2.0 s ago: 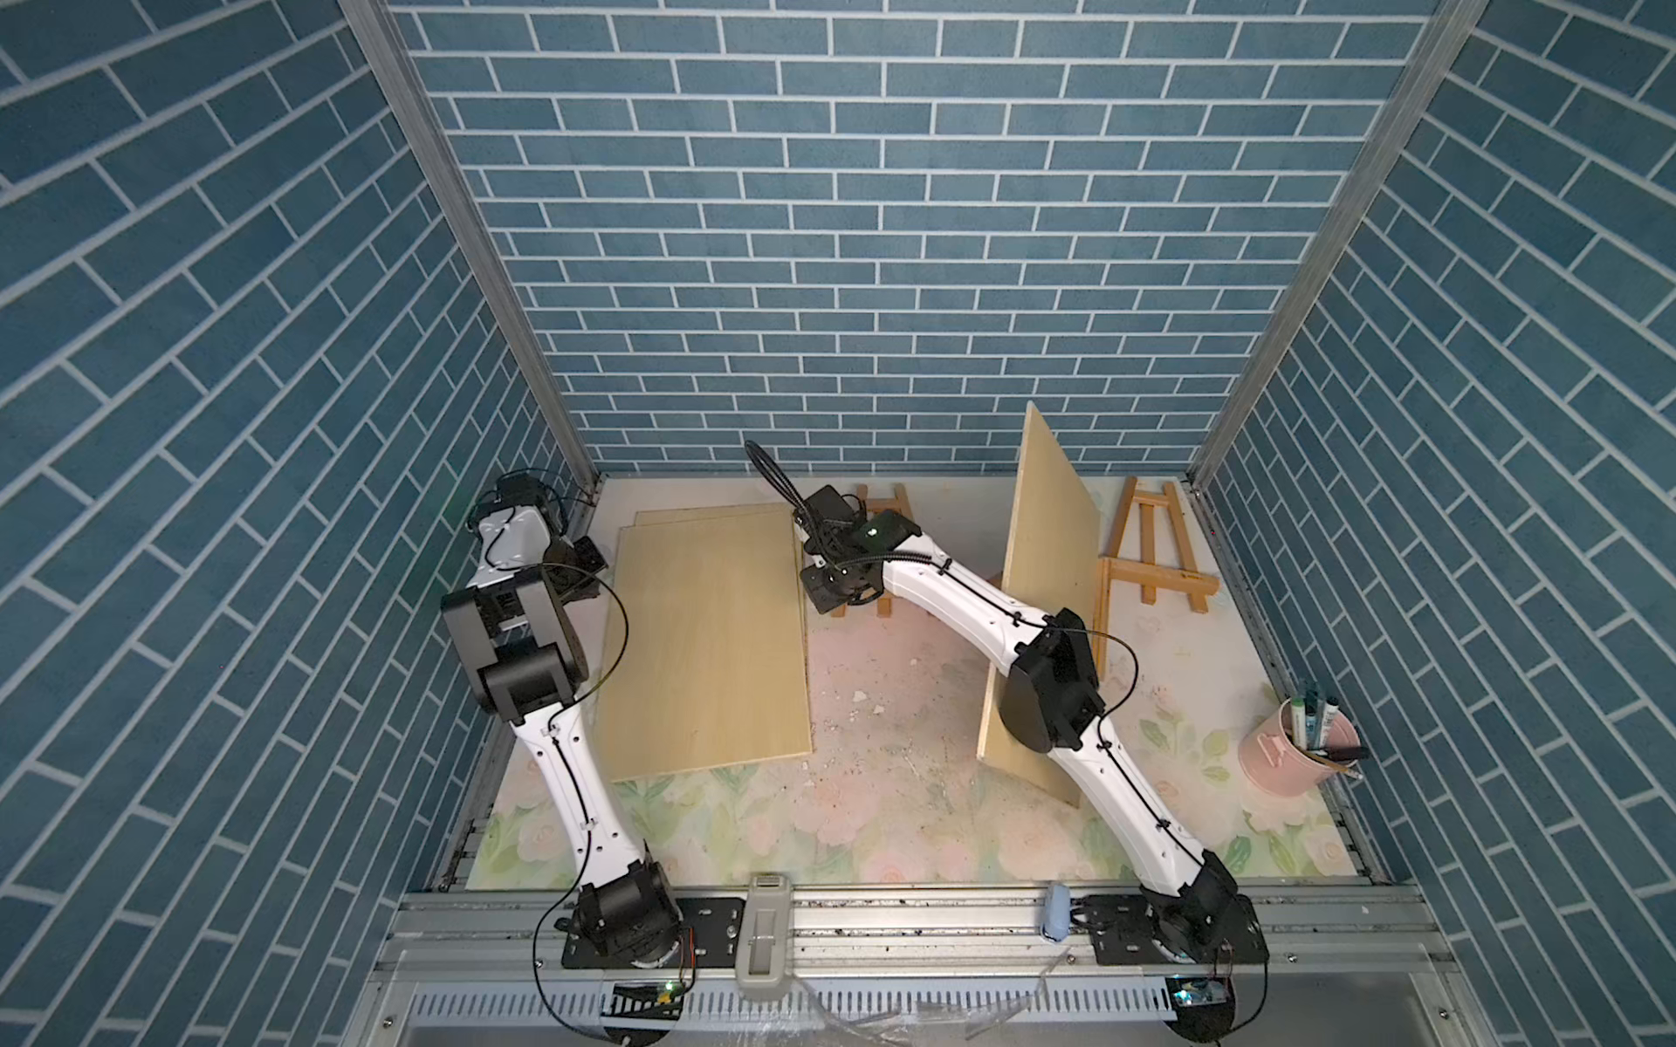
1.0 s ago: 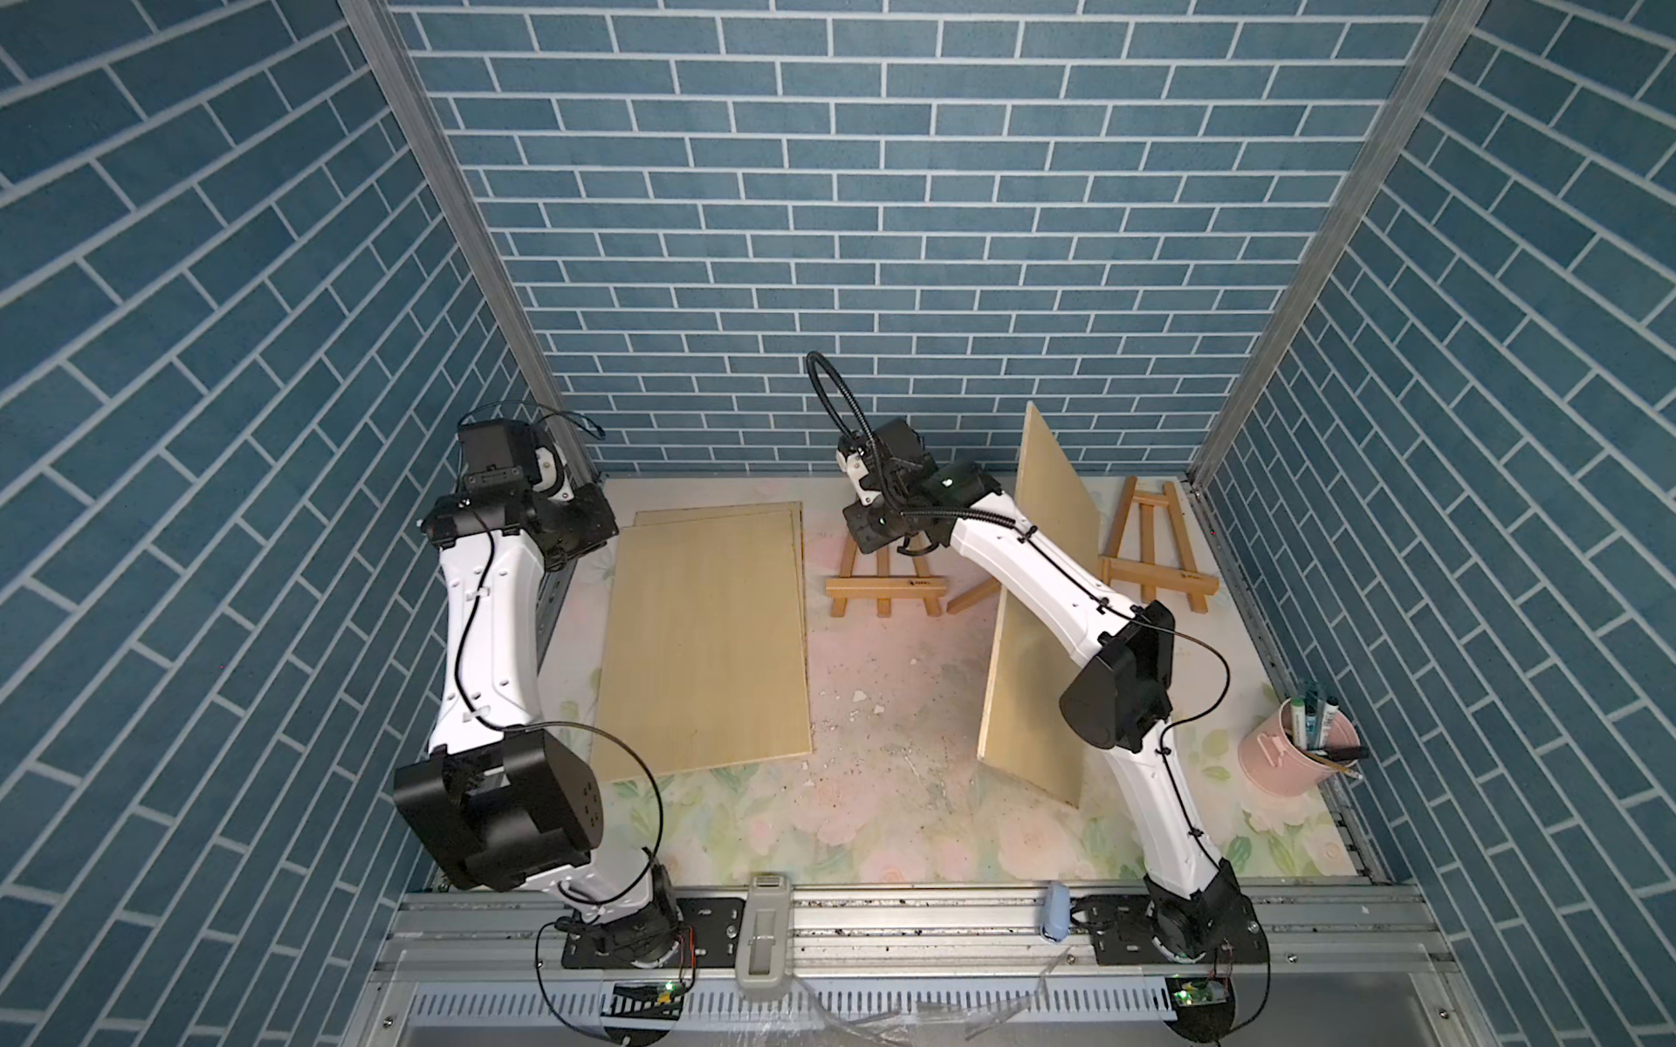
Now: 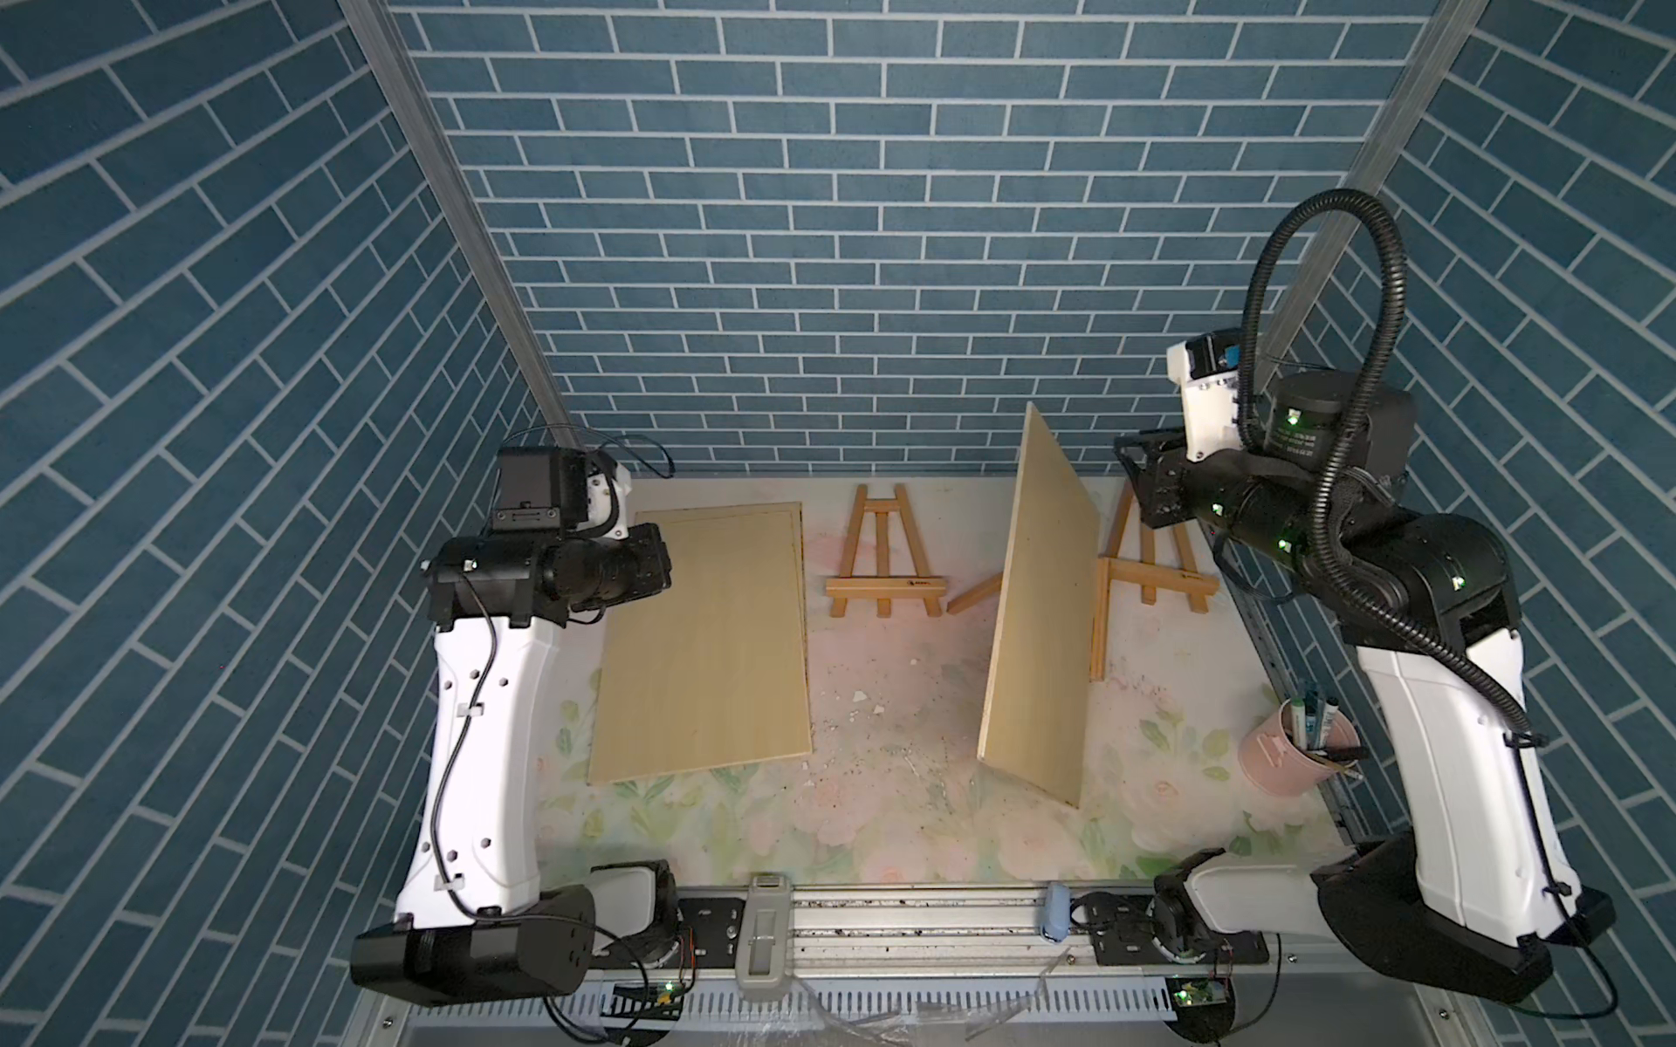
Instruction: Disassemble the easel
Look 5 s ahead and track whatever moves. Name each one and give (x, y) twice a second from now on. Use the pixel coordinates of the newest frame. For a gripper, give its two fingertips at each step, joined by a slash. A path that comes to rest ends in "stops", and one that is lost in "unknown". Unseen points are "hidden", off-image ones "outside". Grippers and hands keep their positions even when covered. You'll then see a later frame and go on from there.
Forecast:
left gripper: (668, 563)/(665, 581) (844, 553)/(837, 572) (966, 548)/(958, 566) (1019, 552)/(1010, 570) (1037, 555)/(1027, 573) (1038, 555)/(1027, 572) (1039, 555)/(1027, 571) (1041, 555)/(1030, 571) (1043, 554)/(1033, 570) (1041, 550)/(1031, 566) (1033, 544)/(1022, 560)
right gripper: (1129, 471)/(1116, 445) (1142, 585)/(1132, 568) (1141, 637)/(1133, 624) (1135, 640)/(1127, 627) (1129, 637)/(1121, 624) (1118, 631)/(1112, 616) (1107, 624)/(1102, 609) stops

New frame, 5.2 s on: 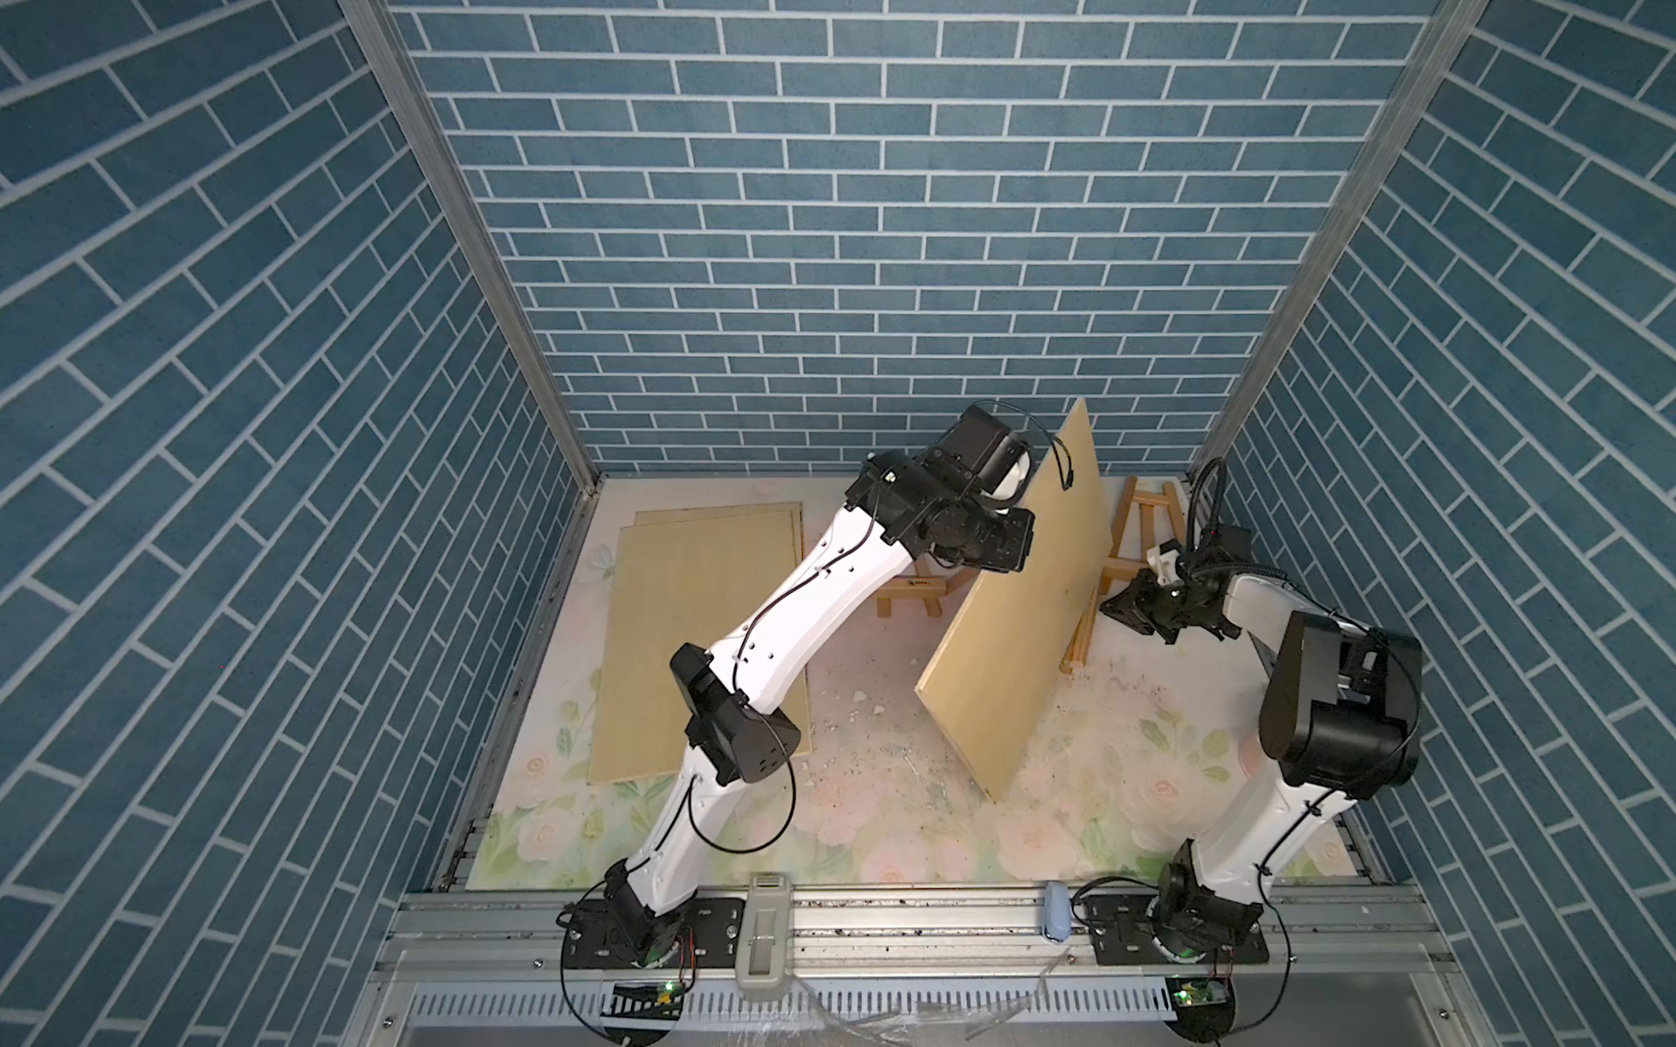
light plywood board: (1019, 605) (933, 534) (777, 496) (717, 554) (699, 563) (699, 591) (697, 603) (700, 611) (706, 616) (713, 622) (722, 632)
left gripper: (1029, 542)/(1019, 558) (926, 488)/(918, 503) (752, 468)/(743, 483) (664, 510)/(653, 520) (644, 521)/(634, 529) (649, 547)/(638, 555) (641, 565)/(630, 572) (639, 581)/(628, 589) (644, 591)/(633, 599) (653, 600)/(642, 608) (636, 622)/(627, 633)
right gripper: (1105, 615)/(1100, 605) (1116, 600)/(1111, 590) (1133, 585)/(1126, 575) (1126, 583)/(1117, 571) (1045, 592)/(1034, 576) (925, 635)/(914, 619) (861, 645)/(850, 629) (832, 653)/(821, 638) stops

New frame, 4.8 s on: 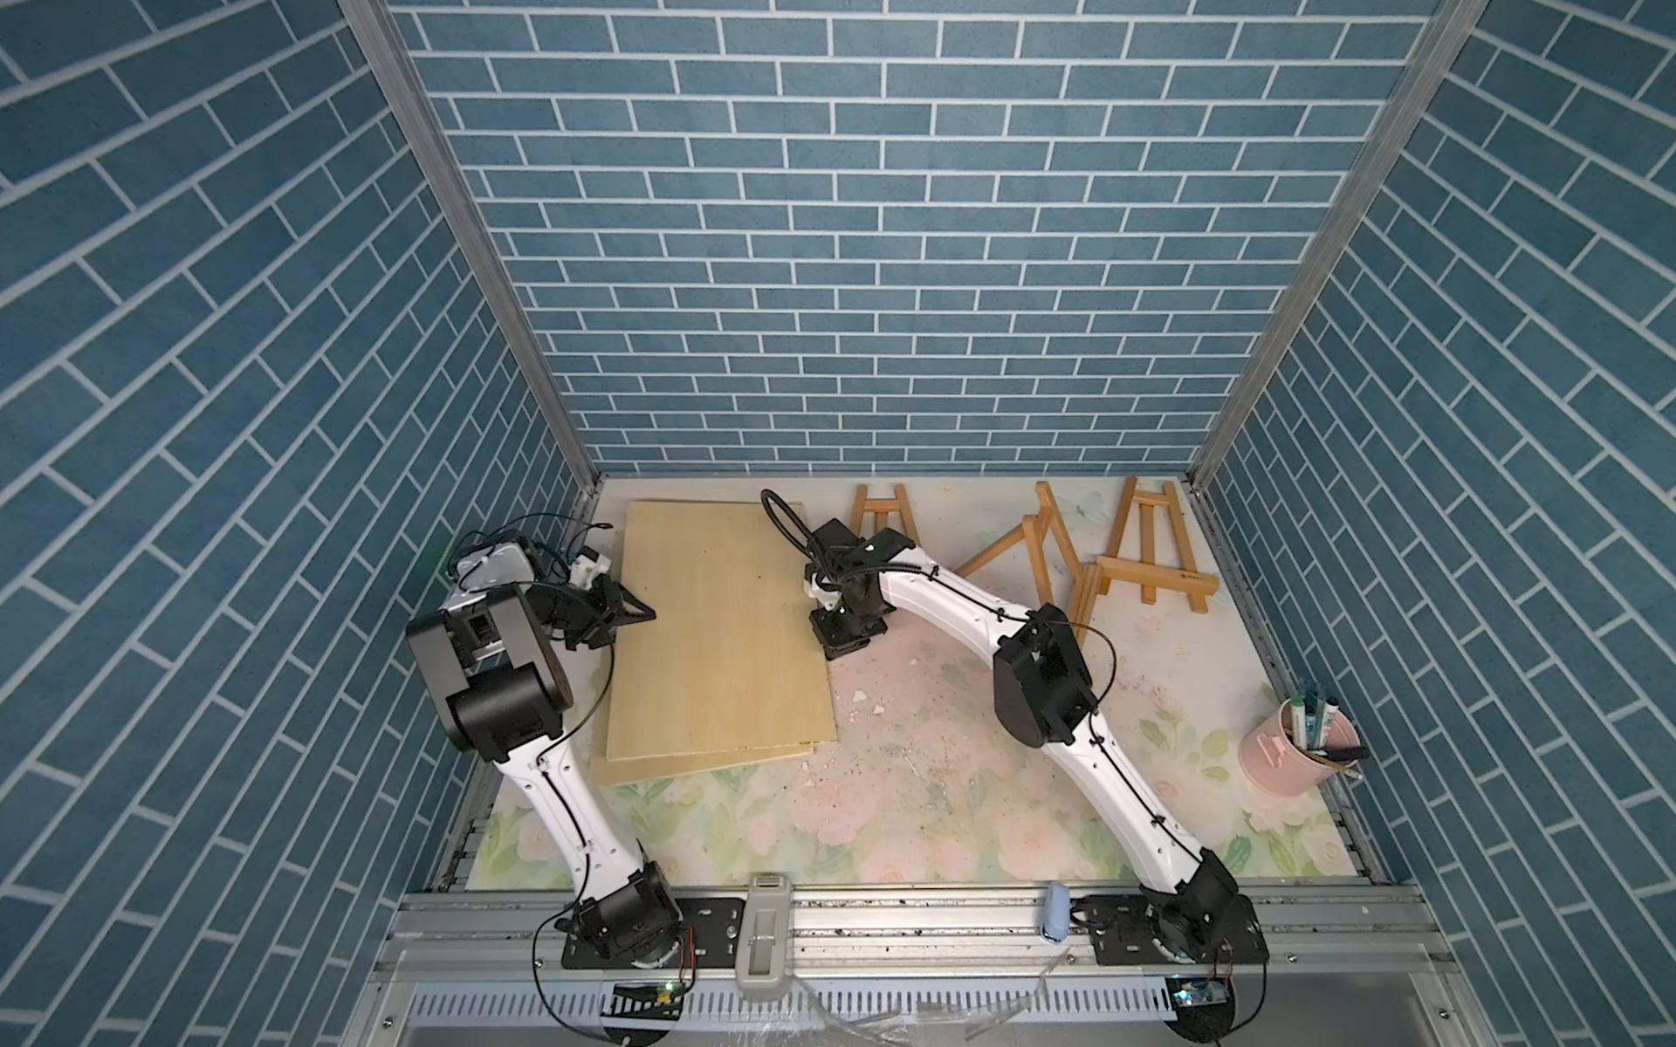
left gripper: (657, 612)/(647, 620) (611, 632)/(604, 647) (592, 639)/(586, 657) (597, 633)/(592, 651) (603, 626)/(598, 641) (607, 618)/(601, 633) (620, 607)/(615, 622) (626, 599)/(621, 613) (612, 606)/(606, 622) stops

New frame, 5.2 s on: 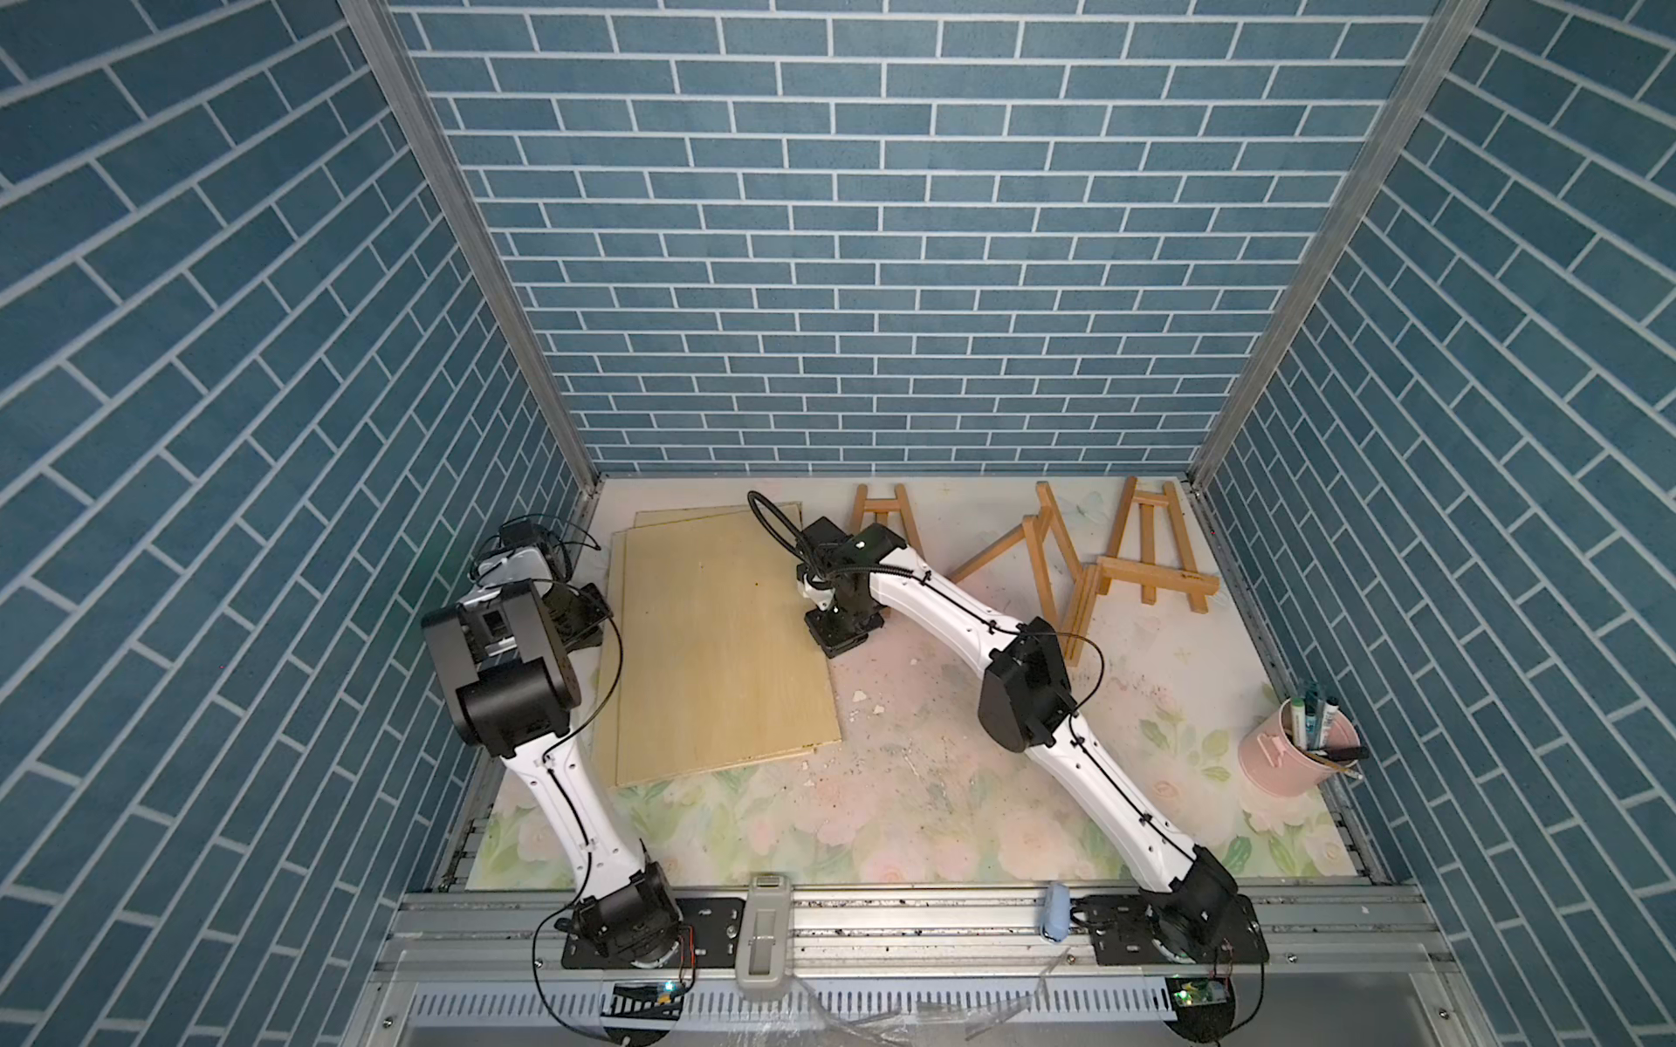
left gripper: (610, 612)/(605, 628) (611, 612)/(606, 628) (623, 607)/(618, 623) (625, 603)/(620, 619) (631, 596)/(626, 612) (634, 589)/(629, 604) (637, 585)/(632, 601) (610, 566)/(605, 582) (598, 536)/(592, 553) (599, 511)/(594, 533) (623, 489)/(615, 510)
right gripper: (828, 657)/(817, 644) (820, 654)/(809, 641) (817, 654)/(809, 641) (819, 648)/(811, 635) (822, 646)/(814, 633) (823, 644)/(815, 630) (829, 639)/(821, 626) (845, 643)/(837, 630) (854, 667)/(842, 655) (814, 736)/(800, 727) (778, 793)/(759, 783)

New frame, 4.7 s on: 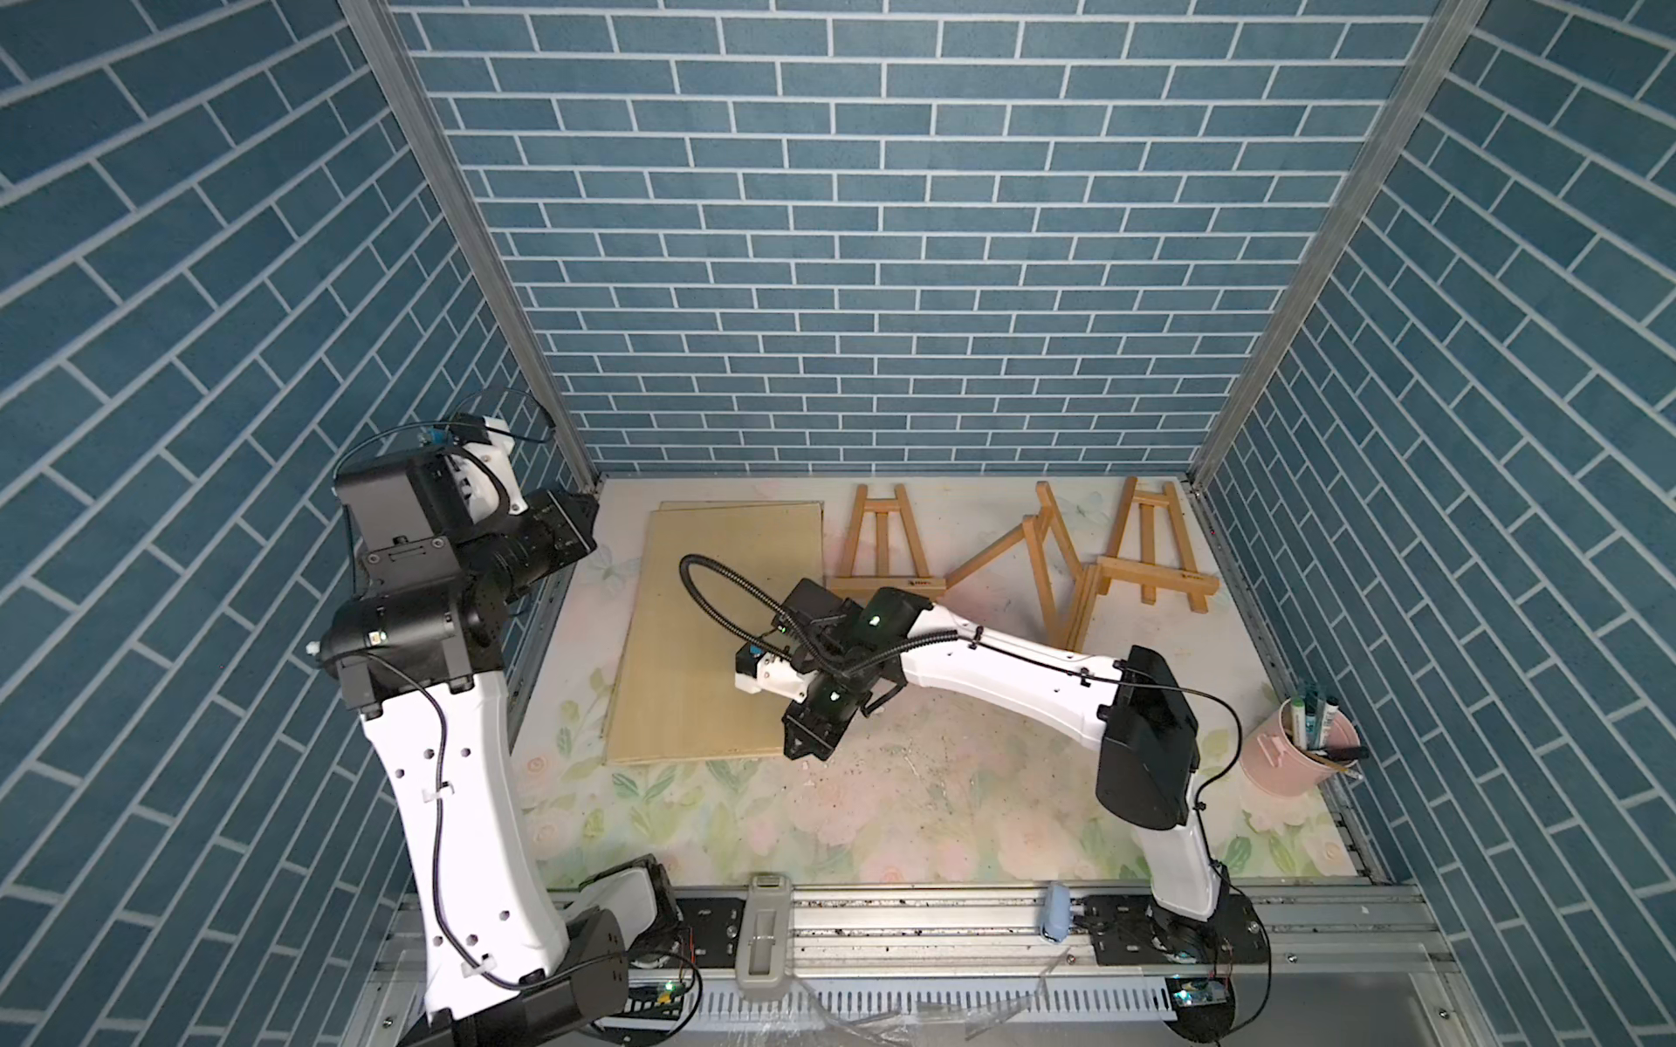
left gripper: (600, 503)/(594, 526) (631, 491)/(623, 511) (649, 496)/(641, 514) (652, 497)/(644, 516) (652, 497)/(644, 516) (653, 500)/(645, 518) (654, 504)/(646, 523) (655, 507)/(647, 525) (653, 520)/(645, 538) (643, 557)/(635, 576) (622, 612)/(617, 632)
right gripper: (801, 759)/(786, 751) (773, 794)/(754, 784) (760, 793)/(742, 784) (757, 788)/(738, 780) (755, 788)/(737, 780) (754, 788)/(736, 780) (754, 788)/(736, 780) (753, 777)/(735, 769) (761, 770)/(743, 762) (789, 766)/(771, 755) (814, 746)/(797, 734)

